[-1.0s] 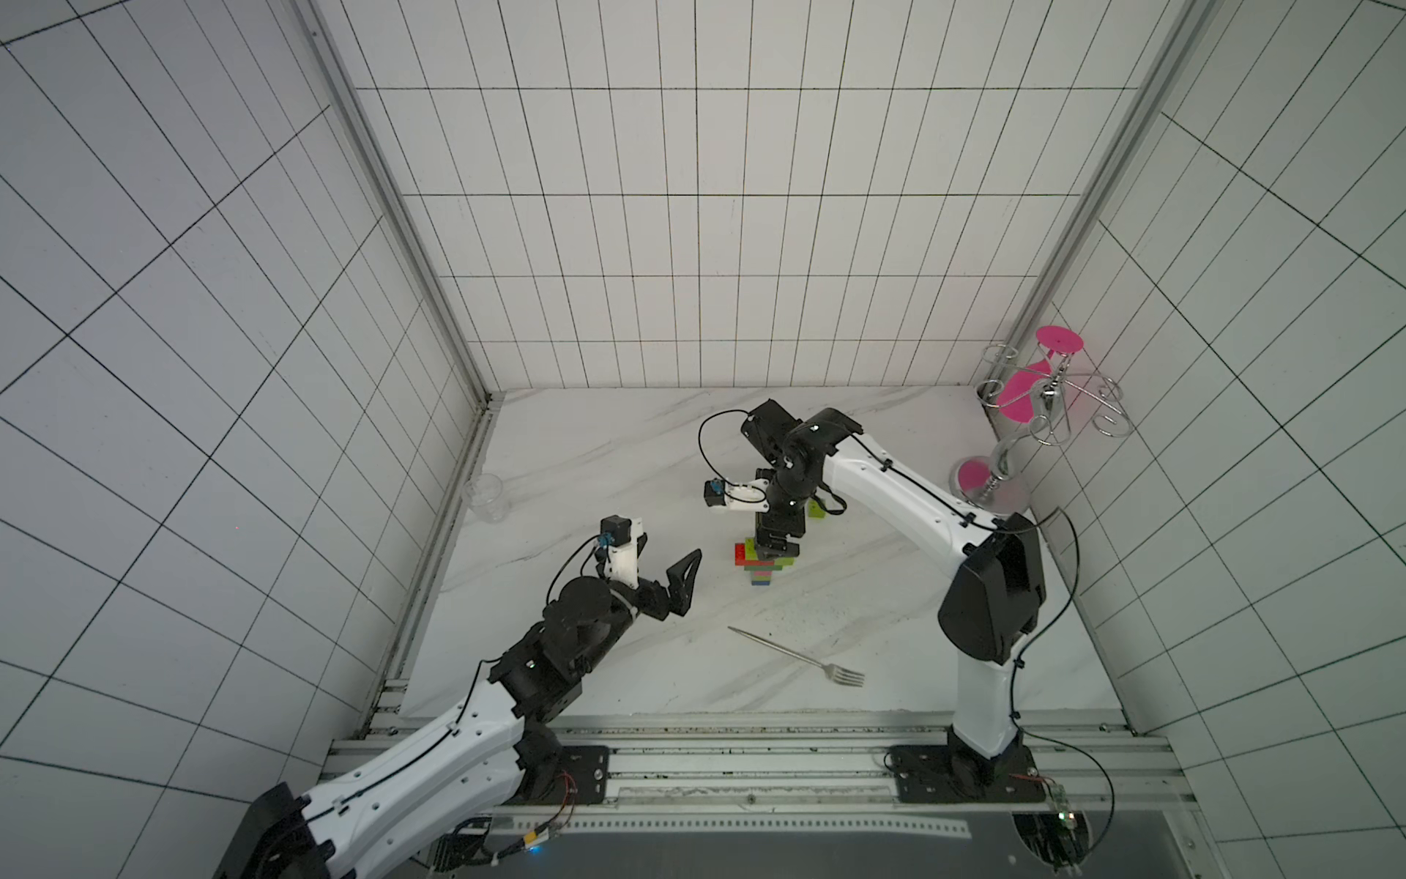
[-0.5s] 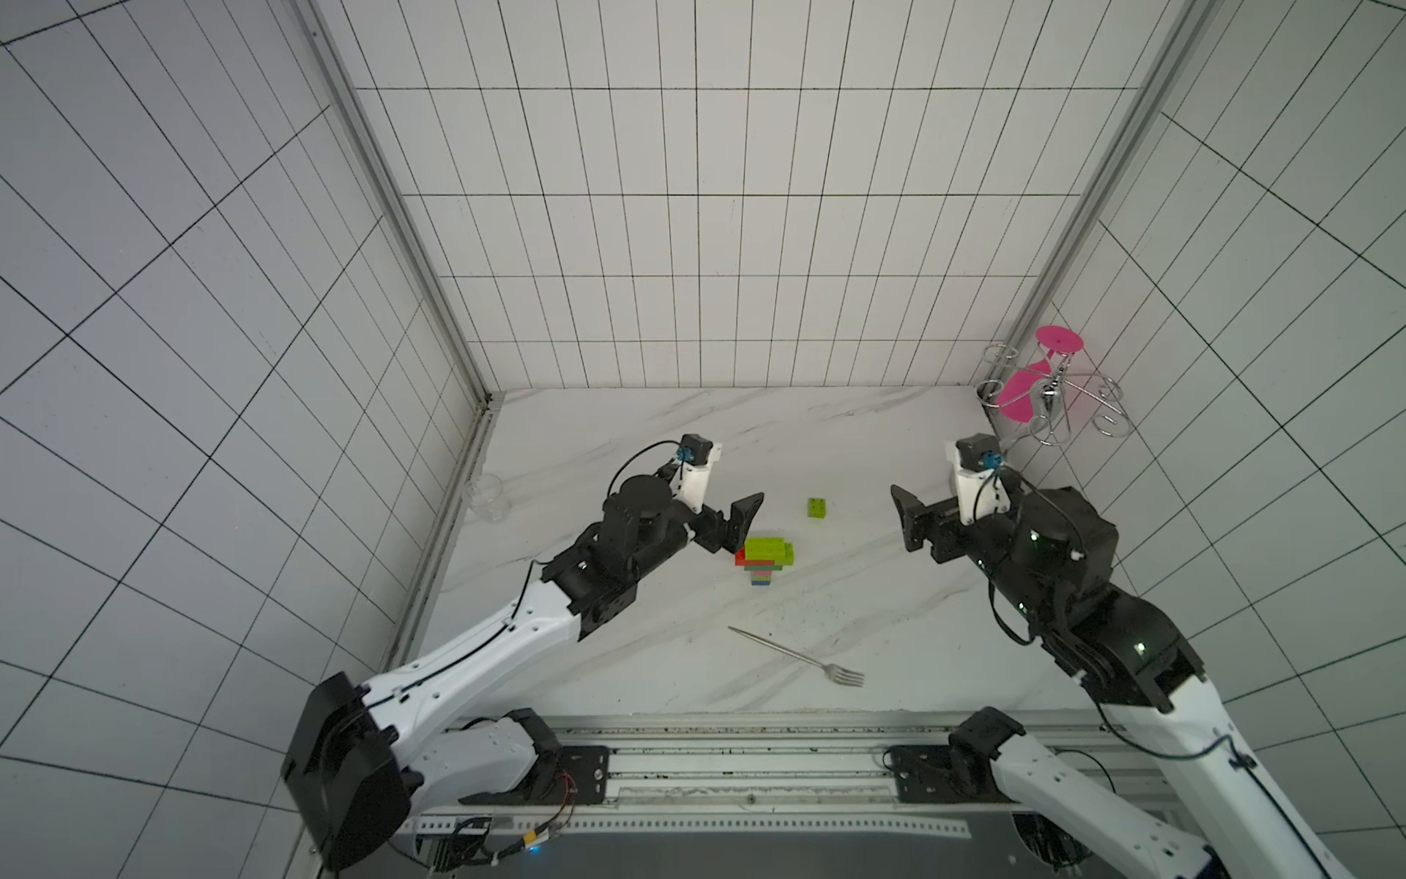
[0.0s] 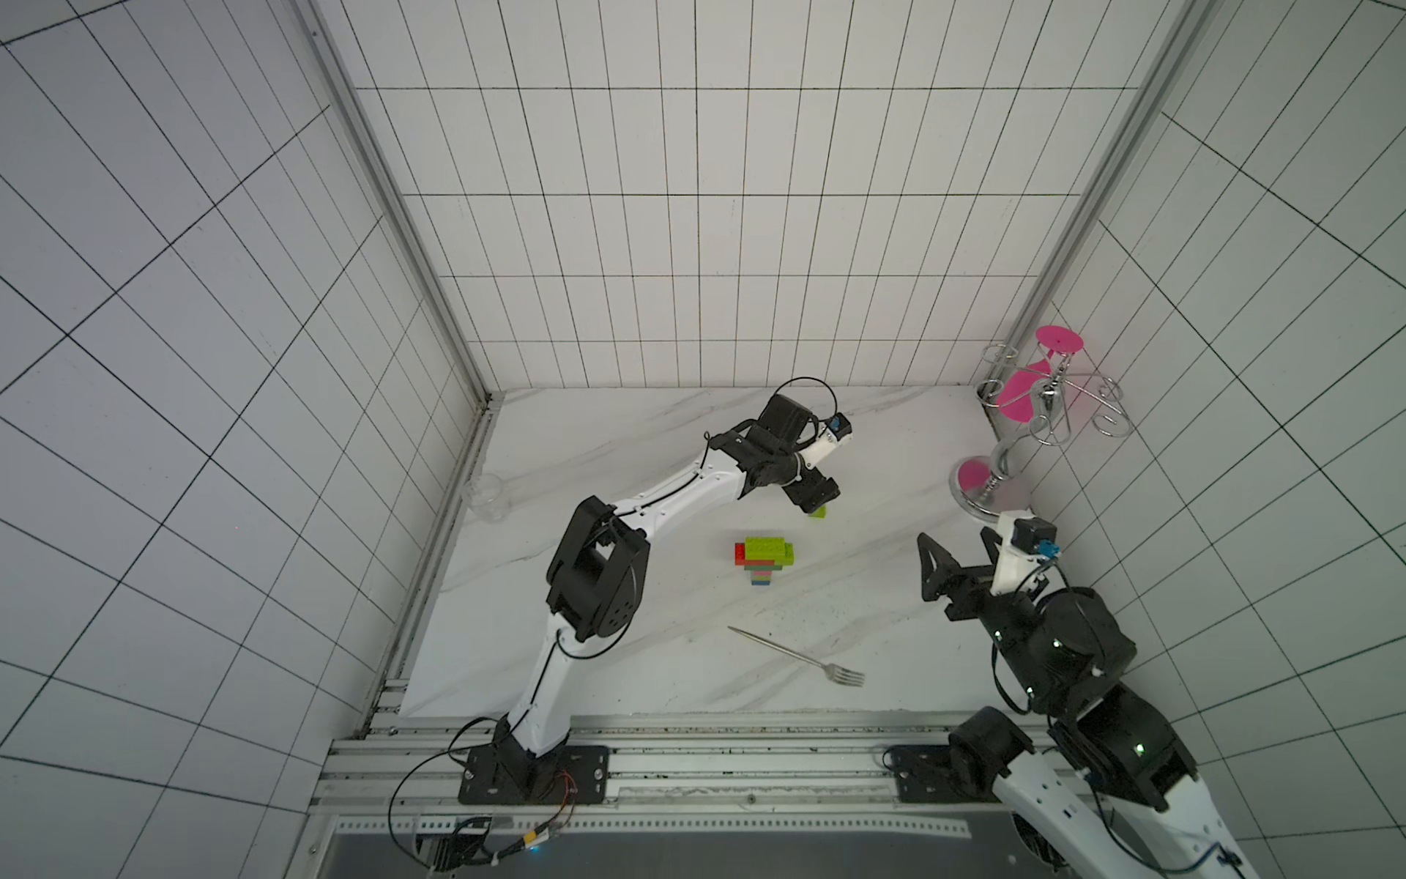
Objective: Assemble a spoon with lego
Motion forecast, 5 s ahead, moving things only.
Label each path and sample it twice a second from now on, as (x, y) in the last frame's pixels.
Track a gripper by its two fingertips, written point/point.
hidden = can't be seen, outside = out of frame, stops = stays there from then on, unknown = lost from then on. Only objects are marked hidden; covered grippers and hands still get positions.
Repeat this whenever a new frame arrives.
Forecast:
small lime green brick: (817, 508) hidden hidden hidden (815, 468) hidden hidden hidden hidden hidden hidden
left gripper: (808, 514)/(833, 499) (807, 523)/(832, 516) (802, 530)/(828, 525) (795, 513)/(824, 505) (773, 506)/(805, 495) (744, 551)/(773, 545) (737, 557)/(765, 553) (744, 550)/(771, 549) (756, 543)/(782, 545) (758, 541)/(784, 543) (756, 555)/(779, 559)
right gripper: (918, 534)/(984, 527) (916, 539)/(976, 531) (913, 544)/(969, 533) (909, 545)/(964, 534) (900, 545)/(955, 533) (889, 545)/(942, 532) (881, 545)/(933, 532) stops

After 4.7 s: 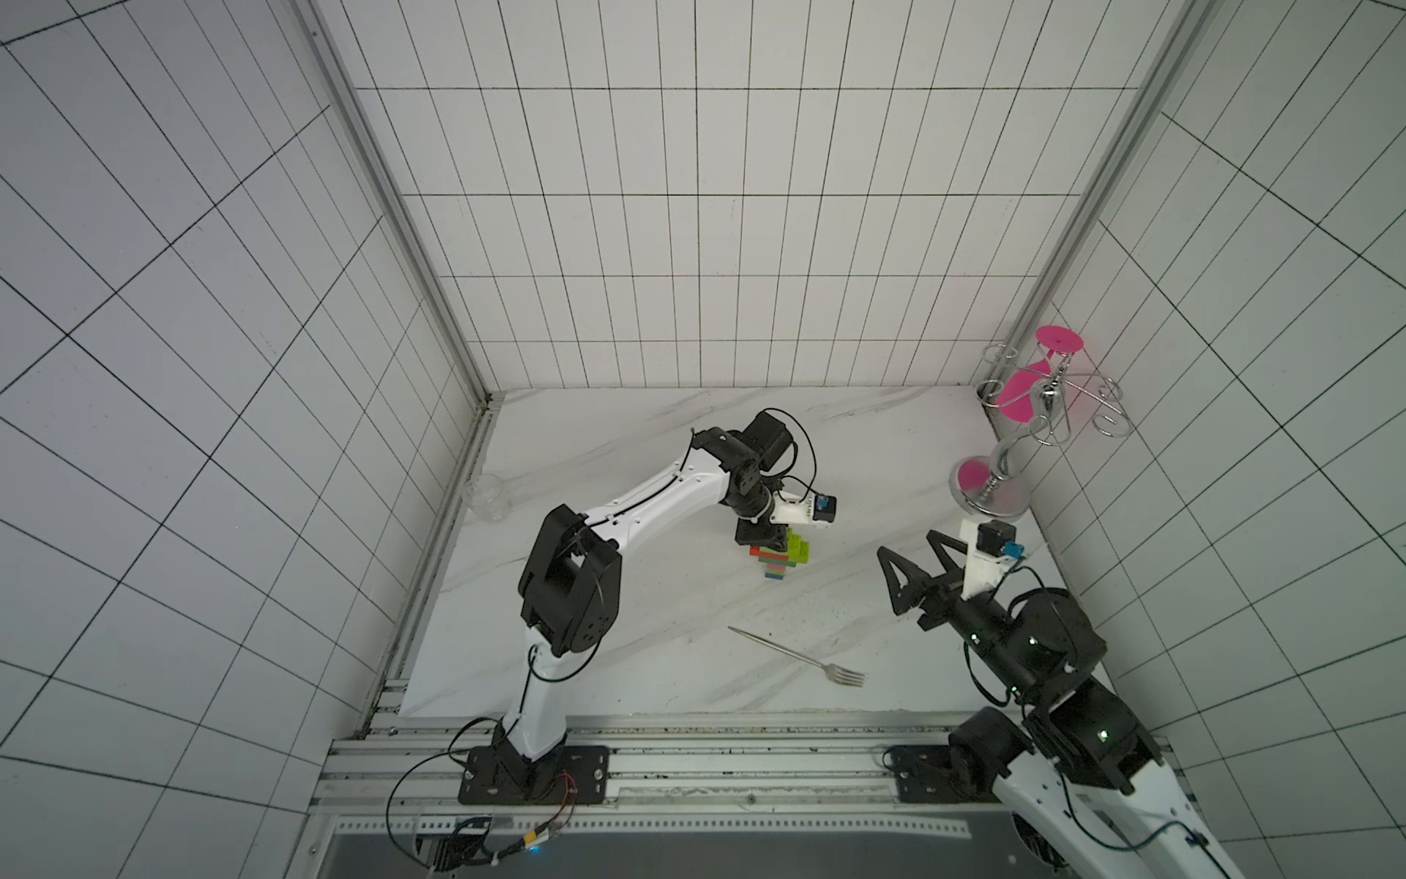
small lime green brick: hidden hidden hidden hidden (771, 543) (769, 542) (761, 524) (757, 512) stops
multicoloured lego stack: (778, 552) (771, 559) (769, 563) (769, 563) (769, 563) (766, 563) (755, 552) (749, 543) stops
left gripper: (758, 545)/(784, 549) (755, 564)/(775, 568) (744, 576)/(745, 569) (728, 584)/(701, 558) (703, 600)/(658, 553) (677, 619)/(630, 558) (672, 622)/(624, 559) (669, 621)/(621, 558) stops
right gripper: (879, 547)/(929, 532) (871, 549)/(921, 532) (846, 560)/(890, 538) (809, 577)/(843, 548) (779, 579)/(804, 547) (765, 563)/(783, 535) (756, 537)/(770, 517) (751, 521)/(764, 505) (751, 521)/(763, 507) (754, 511)/(763, 494) (784, 508)/(796, 490)

